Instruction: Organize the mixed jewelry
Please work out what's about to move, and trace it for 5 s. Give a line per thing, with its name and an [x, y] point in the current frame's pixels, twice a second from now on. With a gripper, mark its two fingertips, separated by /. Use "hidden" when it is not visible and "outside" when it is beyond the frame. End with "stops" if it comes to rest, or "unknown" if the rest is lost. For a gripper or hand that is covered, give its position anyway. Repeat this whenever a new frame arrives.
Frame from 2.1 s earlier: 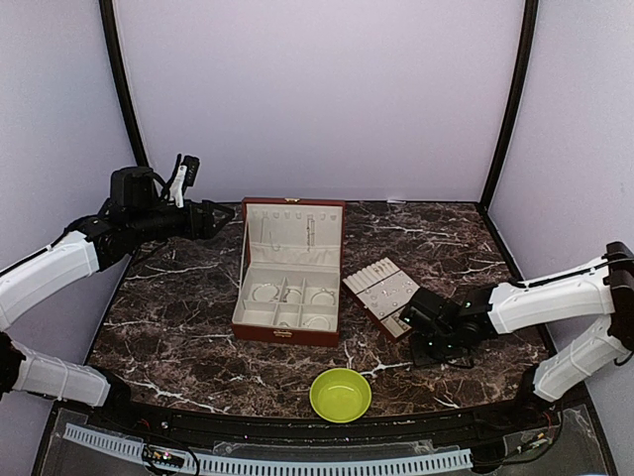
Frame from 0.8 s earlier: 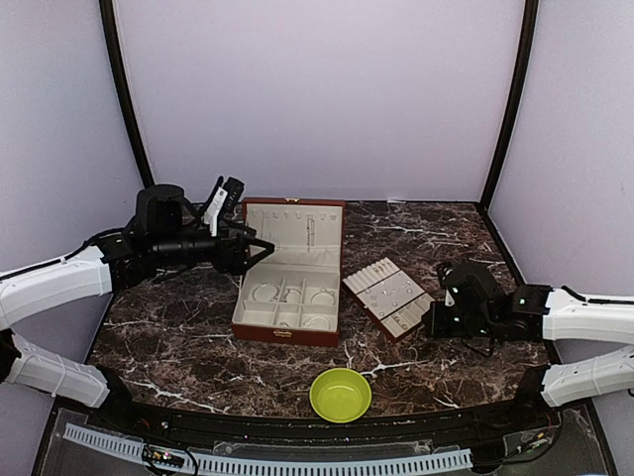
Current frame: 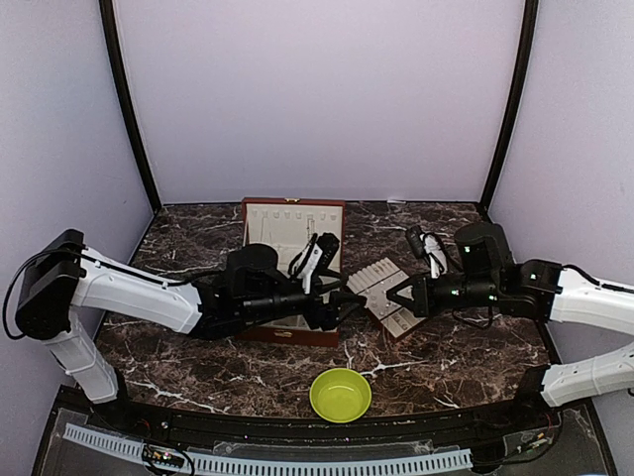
thin silver chain necklace: [386, 324] [386, 321] [385, 317] [385, 315] [385, 312] [385, 309] [387, 305] [381, 313] [367, 319] [355, 319] [350, 321]
robot's left gripper: [348, 280]/[365, 301] [364, 293]/[381, 311] [375, 298]/[385, 309] [377, 302]/[385, 309] [375, 298]/[383, 305] [379, 299]/[387, 305] [380, 304]/[387, 310] [382, 305]/[383, 306] [363, 285]/[364, 285] [358, 291]/[358, 291] [352, 297]/[353, 297]
robot's right gripper: [389, 294]/[389, 294] [385, 290]/[385, 290] [386, 289]/[386, 288] [387, 286]/[388, 286] [389, 284]/[390, 284] [390, 283]/[390, 283] [394, 278]/[394, 278] [399, 273]/[400, 273] [392, 297]/[392, 297] [374, 298]/[379, 295] [354, 312]/[357, 309]

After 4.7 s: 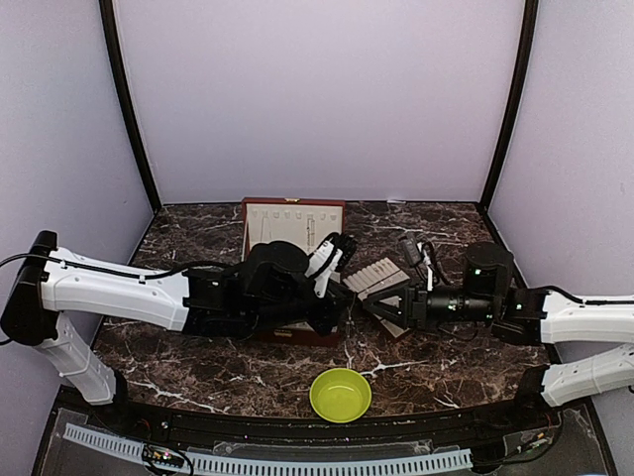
thin silver chain necklace: [352, 320] [348, 321] [347, 322] [344, 325] [341, 326] [344, 323] [347, 321] [344, 319] [333, 320] [334, 316] [342, 302]
robot's left gripper: [354, 295]/[355, 296] [352, 296]/[353, 297] [351, 296]/[352, 296] [350, 292]/[351, 293] [350, 284]/[351, 285] [349, 284]/[350, 284] [351, 287]/[352, 287] [340, 291]/[341, 291] [340, 287]/[344, 289] [339, 286]/[345, 290] [334, 303]/[344, 310]
robot's right gripper: [364, 304]/[368, 300] [351, 311]/[354, 307] [349, 304]/[353, 300] [347, 303]/[352, 299] [347, 302]/[352, 298] [345, 302]/[350, 298] [343, 295]/[347, 292] [345, 281]/[346, 280] [336, 278]/[336, 278] [337, 278]/[338, 278] [346, 261]/[347, 261]

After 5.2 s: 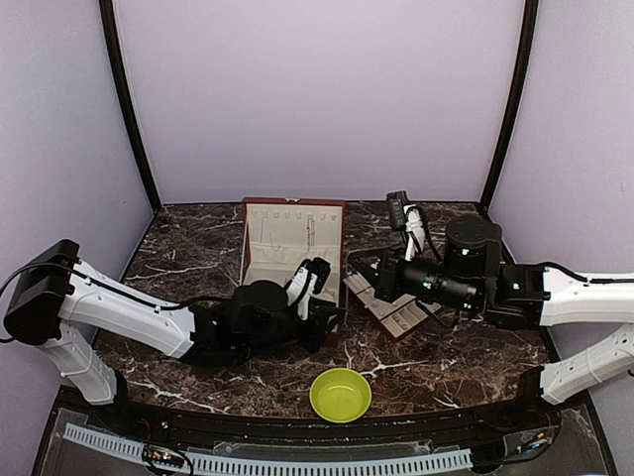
thin silver chain necklace: [346, 297] [346, 294] [346, 292] [346, 293] [339, 312] [325, 333] [316, 327] [321, 342] [327, 348] stops
robot's left gripper: [335, 306]/[344, 312] [340, 309]/[346, 313] [341, 306]/[346, 309] [346, 306]/[347, 307] [319, 287]/[320, 287] [316, 295]/[317, 296] [326, 294]/[327, 294] [334, 311]/[334, 311] [334, 323]/[334, 324] [335, 323]/[335, 324] [340, 318]/[340, 318]
robot's right gripper: [349, 257]/[350, 257] [350, 255]/[351, 255] [349, 254]/[350, 254] [350, 255]/[350, 254] [348, 285]/[348, 285] [349, 317]/[356, 315] [349, 320]/[359, 312] [344, 322]/[353, 313] [332, 331]/[339, 322] [330, 330]/[336, 322] [327, 327]/[331, 318]

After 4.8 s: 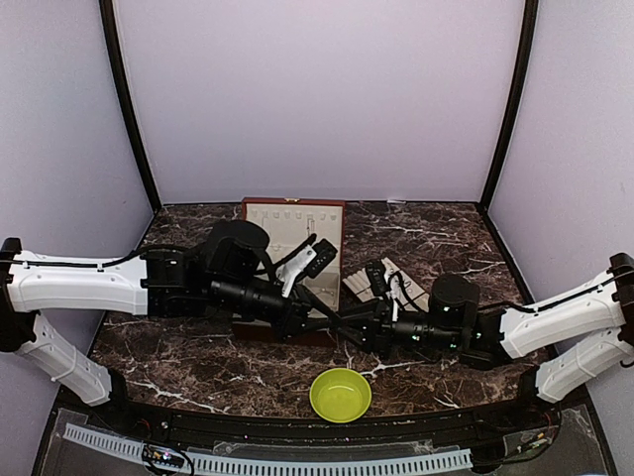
thin silver chain necklace: [328, 347] [325, 346] [327, 342] [332, 329] [347, 288] [370, 277] [354, 264] [350, 260] [349, 261] [349, 260] [346, 254]
robot's left gripper: [337, 320]/[338, 321] [338, 316]/[338, 317] [336, 315]/[337, 315] [327, 303]/[333, 311] [284, 253]/[303, 276] [276, 238]/[297, 255] [280, 240]/[295, 262] [290, 238]/[299, 258] [295, 243]/[301, 259] [296, 249]/[300, 259] [299, 254]/[299, 255]
robot's right gripper: [330, 326]/[335, 318] [325, 326]/[329, 318] [320, 325]/[322, 318] [335, 296]/[335, 295] [350, 256]/[350, 255] [367, 240]/[368, 240] [358, 230]/[359, 230] [353, 223]/[354, 222] [347, 224]/[348, 224] stops

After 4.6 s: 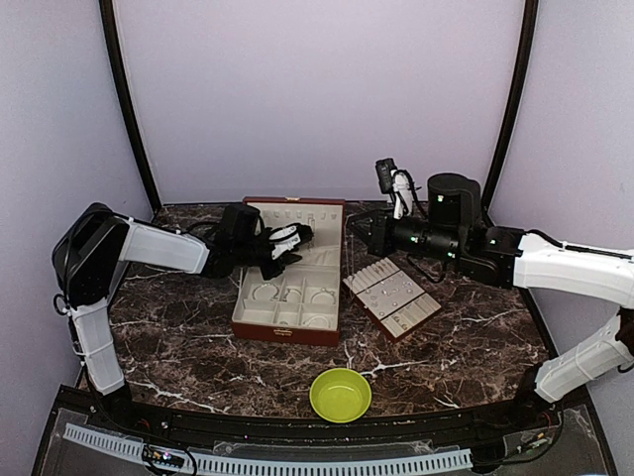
thin silver chain necklace: [349, 260] [346, 253] [343, 246] [332, 238] [320, 233] [309, 230] [299, 243] [298, 248] [296, 253] [295, 256] [294, 259]
brown jewelry box with cream lining: [289, 272] [290, 275] [291, 278] [294, 286] [296, 295] [298, 297] stops
robot's left gripper: [297, 250]/[299, 258] [299, 255]/[299, 255] [299, 261]/[299, 262] [304, 272]/[305, 273] [305, 280]/[305, 281] [307, 283]/[307, 284] stops
robot's right gripper: [346, 221]/[347, 221] [346, 221]/[346, 221] [349, 205]/[349, 205] [336, 195]/[337, 195] [320, 192]/[321, 191] [307, 192]/[307, 191] [297, 208]/[297, 208] [296, 220]/[297, 220] [298, 225]/[298, 225] [298, 227]/[298, 226] [302, 242]/[302, 242]

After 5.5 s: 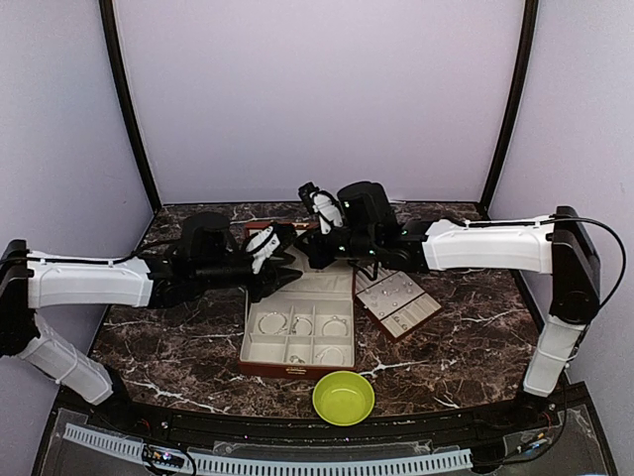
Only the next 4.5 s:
robot's left gripper: [294, 260]/[300, 275] [240, 226]/[257, 241] [229, 233]/[249, 243] [243, 244]/[260, 251] [236, 237]/[249, 245] [273, 242]/[279, 248] [282, 249]/[287, 254] [287, 245]/[291, 249] [285, 247]/[286, 247] [284, 248]/[284, 249]
robot's right gripper: [296, 242]/[296, 242] [295, 242]/[295, 242] [283, 238]/[283, 238] [282, 237]/[283, 237] [284, 238]/[285, 238] [284, 241]/[285, 241] [287, 240]/[288, 239] [285, 236]/[286, 235] [292, 245]/[292, 245] [297, 255]/[305, 252]

